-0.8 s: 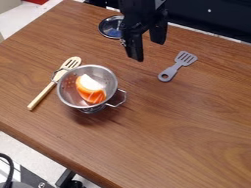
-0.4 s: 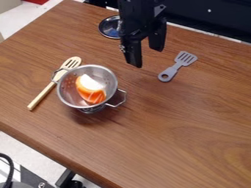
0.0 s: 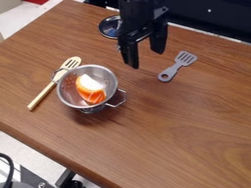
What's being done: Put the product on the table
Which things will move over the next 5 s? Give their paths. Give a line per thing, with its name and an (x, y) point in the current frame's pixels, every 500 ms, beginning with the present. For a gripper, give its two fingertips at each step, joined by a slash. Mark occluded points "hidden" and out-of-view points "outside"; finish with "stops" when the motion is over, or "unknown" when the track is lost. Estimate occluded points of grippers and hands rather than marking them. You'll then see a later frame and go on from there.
orange and white salmon sushi toy: (91, 89) (91, 89) (91, 89) (91, 89) (91, 89) (91, 89) (91, 89) (91, 89) (92, 89) (92, 89) (91, 65)
black robot gripper: (133, 67)/(158, 53) (122, 60)/(152, 49) (111, 54)/(145, 45) (99, 58)/(134, 48) (87, 69)/(120, 56) (75, 81)/(106, 63) (76, 91)/(105, 73) (79, 99)/(107, 81) (83, 100)/(106, 85) (83, 101)/(106, 86) (80, 77)/(103, 64)

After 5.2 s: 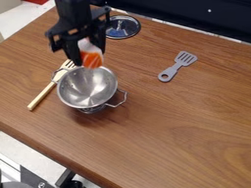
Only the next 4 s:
orange and white salmon sushi toy: (90, 53) (121, 48) (133, 63) (145, 77) (152, 86) (157, 95) (161, 102) stops
black robot gripper: (78, 65)/(102, 53) (107, 59)/(133, 51) (119, 71)/(146, 67) (131, 84)/(158, 84) (138, 93)/(165, 93) (144, 101)/(171, 101) (145, 107)/(177, 108) (140, 104)/(177, 102) (138, 89)/(176, 83)

